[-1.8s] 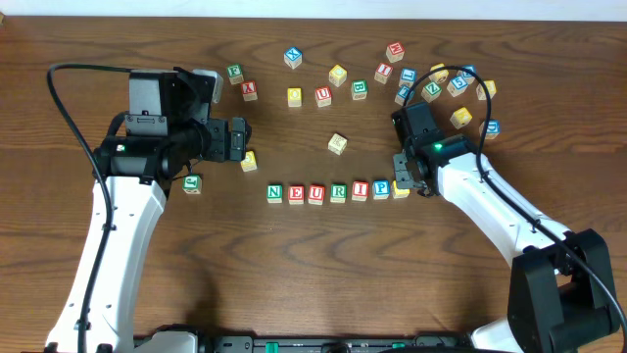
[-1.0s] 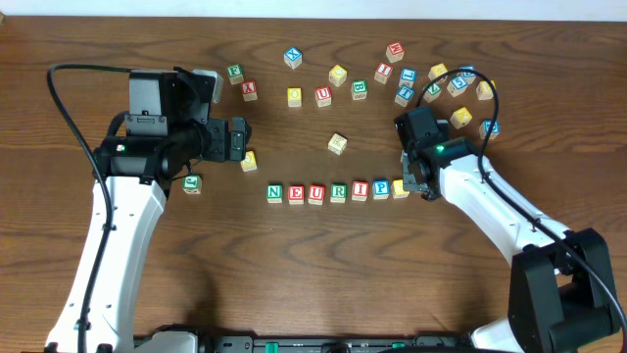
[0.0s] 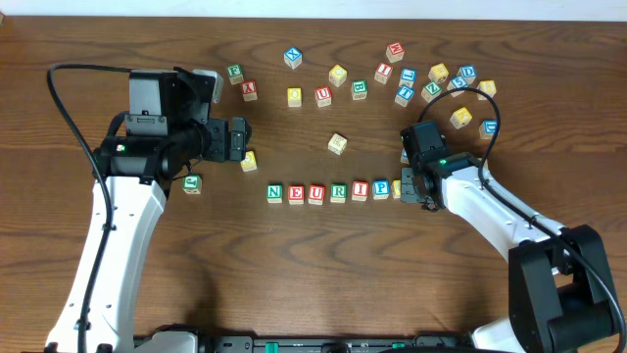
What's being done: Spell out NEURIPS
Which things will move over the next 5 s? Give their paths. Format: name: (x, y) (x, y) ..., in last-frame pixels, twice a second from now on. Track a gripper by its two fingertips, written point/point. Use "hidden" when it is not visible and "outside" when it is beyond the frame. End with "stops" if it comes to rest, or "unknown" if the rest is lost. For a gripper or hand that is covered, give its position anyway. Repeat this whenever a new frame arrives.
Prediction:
red I block: (360, 191) (360, 191) (360, 191) (358, 191) (355, 192) (353, 192) (349, 192) (346, 193) stops
blue P block: (381, 189) (381, 189) (381, 189) (378, 189) (374, 190) (369, 190) (364, 190) (360, 191) stops
yellow S block: (400, 188) hidden hidden hidden hidden (382, 190) (378, 190) (375, 191) stops
robot's right gripper: (424, 188)/(424, 188) (421, 188)/(421, 188) (413, 188)/(413, 188) (402, 189)/(402, 189) (400, 188)/(400, 188) (396, 188)/(396, 188) (384, 190)/(384, 190) (384, 190)/(384, 190) (399, 188)/(399, 188) (428, 179)/(428, 180) (432, 178)/(432, 178)

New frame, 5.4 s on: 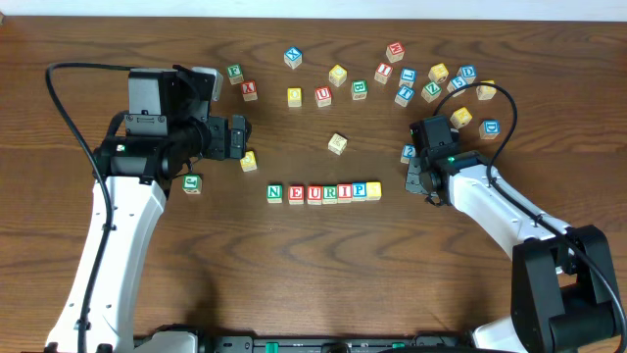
robot's left gripper: (199, 119)/(247, 128) (196, 146)/(222, 144) (220, 179)/(223, 179) (248, 182)/(252, 182) (246, 200)/(250, 199) (252, 197)/(256, 196) (255, 198)/(258, 197) (255, 197)/(259, 197) (263, 198)/(267, 198) (271, 199)/(275, 200) (271, 199)/(275, 200)

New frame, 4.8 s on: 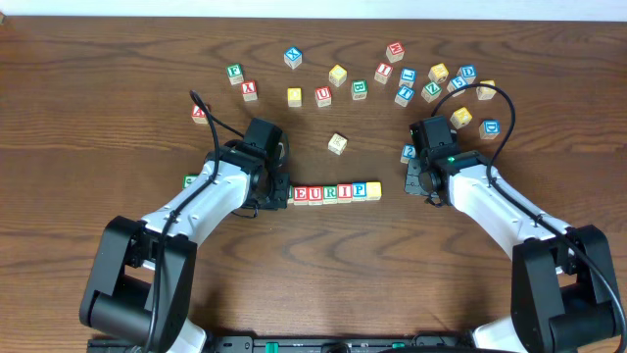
robot's left gripper: (271, 199)/(275, 200) (271, 199)/(275, 200) (271, 199)/(275, 200) (258, 200)/(262, 200) (253, 217)/(255, 217) (279, 228)/(280, 228) (299, 214)/(301, 215) (305, 211)/(306, 211) (310, 211)/(312, 211) (314, 212)/(316, 212) (319, 214)/(321, 214)

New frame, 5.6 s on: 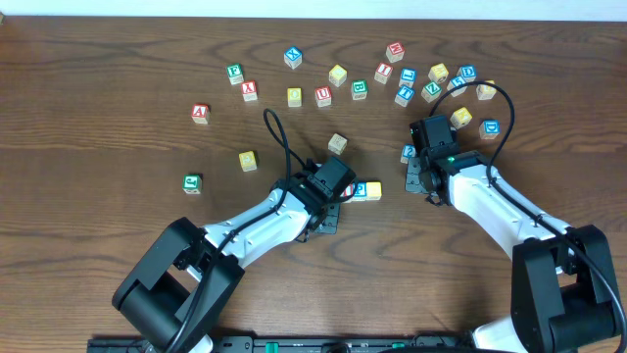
robot's left gripper: (314, 217)/(316, 217) (311, 212)/(313, 213) (312, 209)/(314, 209) (313, 208)/(314, 208) (309, 212)/(310, 213) (305, 215)/(307, 215) (300, 212)/(301, 212) (302, 209)/(303, 209) (301, 206)/(303, 207) (300, 208)/(302, 208) (297, 220)/(298, 221)

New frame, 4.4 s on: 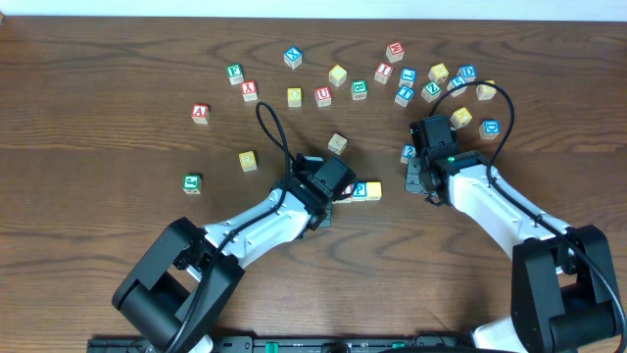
robot's left gripper: (301, 206)/(303, 206) (297, 218)/(299, 218) (302, 196)/(304, 196) (284, 172)/(286, 171) (288, 170)/(290, 170) (292, 173)/(293, 173) (292, 174)/(294, 174) (292, 175)/(294, 175) (291, 178)/(292, 178) stops

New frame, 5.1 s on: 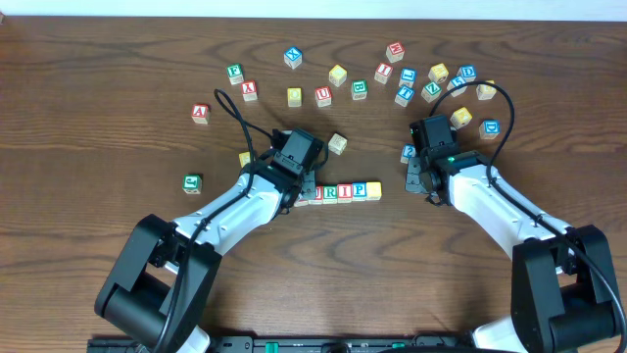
robot's left gripper: (292, 180)/(294, 180) (273, 177)/(275, 177) (254, 191)/(256, 191) (263, 192)/(264, 192) (270, 195)/(272, 195) stops

